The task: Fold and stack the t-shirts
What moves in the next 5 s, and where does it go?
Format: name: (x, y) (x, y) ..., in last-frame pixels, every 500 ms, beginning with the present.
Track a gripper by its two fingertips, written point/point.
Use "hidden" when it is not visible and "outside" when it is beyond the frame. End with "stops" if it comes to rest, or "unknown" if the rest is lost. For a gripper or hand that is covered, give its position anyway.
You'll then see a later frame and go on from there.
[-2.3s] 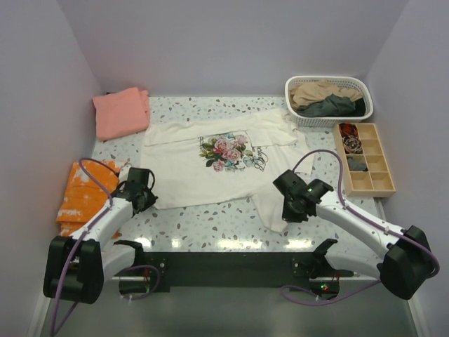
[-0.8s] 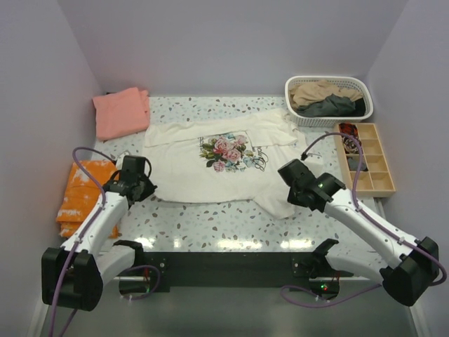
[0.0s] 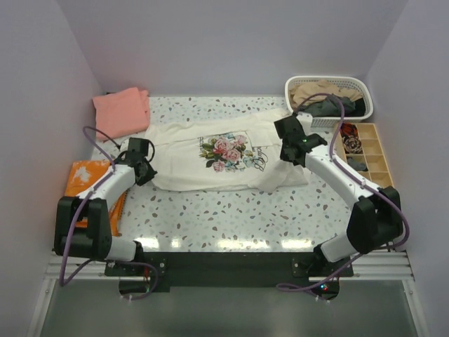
robot's left gripper: (149, 179)/(149, 179) (155, 172)/(155, 172) (150, 173)/(150, 173) (153, 173)/(153, 173) (142, 168)/(155, 159) (133, 158)/(151, 144) (169, 160)/(186, 151) (165, 164)/(183, 155) (151, 173)/(171, 163) (150, 176)/(169, 166) (150, 177)/(169, 166)
robot's right gripper: (292, 155)/(292, 155) (296, 140)/(296, 140) (301, 145)/(301, 145) (295, 134)/(295, 134) (285, 119)/(294, 120) (292, 117)/(310, 119) (284, 138)/(297, 140) (282, 146)/(294, 148) (277, 148)/(289, 150) (261, 129)/(273, 130) (247, 111)/(259, 113)

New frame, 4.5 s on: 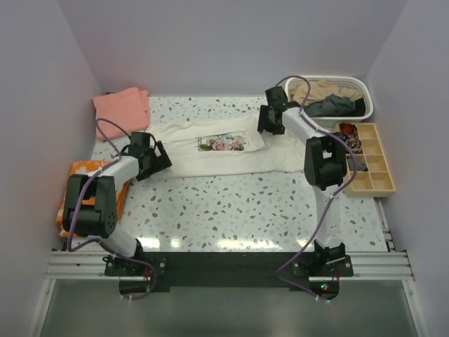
white floral t-shirt: (225, 147) (225, 147) (223, 147) (222, 147) (223, 152) (224, 167) (223, 176) (222, 177) (221, 177) (215, 174) (212, 172)
robot's left gripper: (150, 176)/(169, 166) (150, 177)/(169, 166) (150, 141)/(169, 130) (167, 144)/(183, 135) (182, 156)/(199, 149) (199, 203)/(215, 198) (197, 194)/(217, 193) (217, 132)/(237, 132) (243, 125)/(257, 126) (234, 118)/(247, 117) (218, 108)/(230, 106)
robot's right gripper: (262, 131)/(274, 133) (247, 110)/(259, 112) (252, 124)/(265, 125) (259, 134)/(272, 136) (258, 134)/(271, 135) (237, 131)/(250, 129) (233, 121)/(246, 120) (271, 125)/(288, 125) (275, 159)/(291, 159) (248, 183)/(262, 181) (207, 212)/(220, 206)

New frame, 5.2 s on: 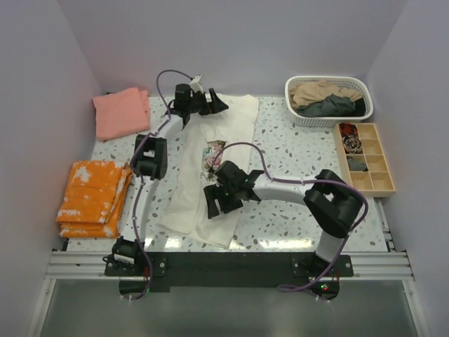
white floral t-shirt: (212, 171) (218, 169) (222, 171) (222, 171) (222, 171) (222, 171) (222, 172) stops
robot's left gripper: (216, 107)/(228, 105) (195, 102)/(207, 99) (199, 103)/(212, 100) (212, 115)/(229, 115) (206, 181)/(226, 180) (202, 210)/(221, 208) (199, 214)/(217, 211) (198, 214)/(216, 211) (186, 203)/(207, 201) (175, 228)/(196, 221) (183, 232)/(200, 226)
robot's right gripper: (211, 217)/(225, 212) (228, 217)/(245, 213) (240, 221)/(257, 213) (252, 212)/(272, 206) (247, 223)/(264, 216) (240, 235)/(255, 229) (252, 243)/(269, 239) (263, 245)/(282, 242) (265, 221)/(287, 221) (262, 235)/(283, 235) (258, 240)/(277, 241)

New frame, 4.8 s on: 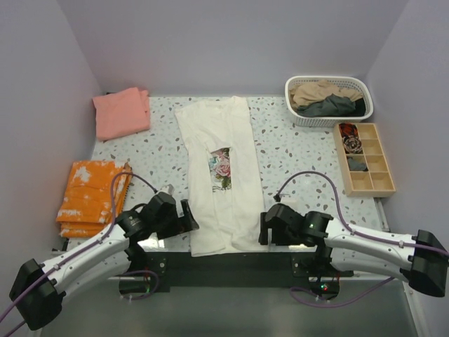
white floral t-shirt: (222, 176) (222, 176) (222, 176) (222, 176) (222, 174) (220, 160) (220, 155) (219, 150) stops
robot's left gripper: (178, 233)/(198, 226) (185, 237)/(199, 232) (192, 245)/(196, 244) (194, 244)/(194, 244) (196, 237)/(196, 237) (209, 205)/(209, 205) (200, 179)/(200, 179) (173, 163)/(194, 156) (193, 160)/(213, 157) (196, 184)/(215, 181) (201, 173)/(220, 170)
robot's right gripper: (260, 240)/(280, 240) (254, 238)/(273, 239) (251, 238)/(266, 238) (263, 239)/(263, 239) (264, 234)/(264, 234) (255, 199)/(255, 199) (250, 165)/(250, 165) (253, 149)/(269, 146) (236, 169)/(251, 166) (233, 183)/(246, 181) (228, 178)/(241, 176)

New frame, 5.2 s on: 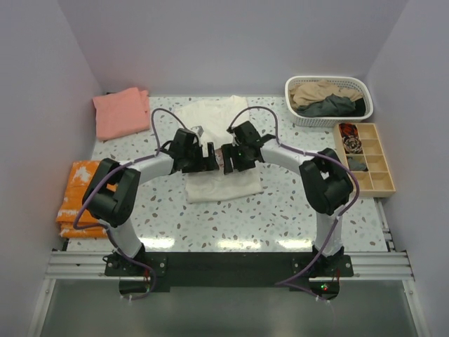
robot's left gripper: (199, 170)/(218, 167) (192, 165)/(212, 163) (190, 164)/(210, 161) (190, 164)/(210, 161) (190, 164)/(210, 161) (182, 161)/(203, 158) (175, 156)/(197, 152) (183, 159)/(201, 156) (193, 157)/(193, 157) stops
robot's right gripper: (226, 172)/(239, 169) (227, 153)/(237, 151) (239, 163)/(251, 160) (236, 163)/(243, 162) (242, 161)/(242, 161) (241, 137)/(243, 138) (242, 137)/(252, 137) (239, 151)/(249, 151) (241, 169)/(248, 169) (243, 175)/(247, 175) (242, 176)/(242, 176)

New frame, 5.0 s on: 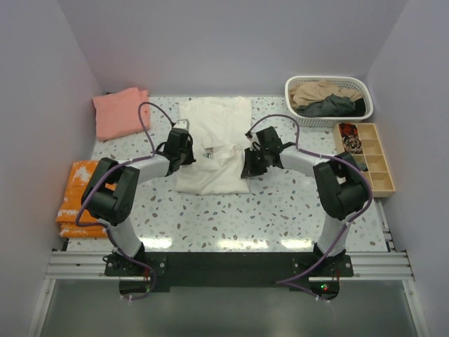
white floral t-shirt: (214, 145) (214, 147) (215, 148) (215, 148) (216, 149) (217, 153) (219, 157) (220, 159) (219, 159) (219, 160) (223, 165)
robot's left gripper: (192, 156)/(192, 156) (189, 155)/(189, 155) (175, 153)/(196, 150) (171, 173)/(191, 168) (177, 188)/(195, 183) (192, 193)/(192, 193) (190, 204)/(191, 204) (184, 206)/(200, 203) (191, 207)/(192, 207) (191, 208)/(191, 208) (194, 215)/(194, 215)
robot's right gripper: (242, 176)/(242, 176) (251, 186)/(251, 186) (253, 186)/(261, 186) (248, 188)/(257, 188) (244, 192)/(253, 194) (243, 194)/(243, 195) (253, 200)/(256, 201) (256, 206)/(267, 207) (249, 205)/(258, 206) (251, 206)/(251, 206) (259, 212)/(259, 212)

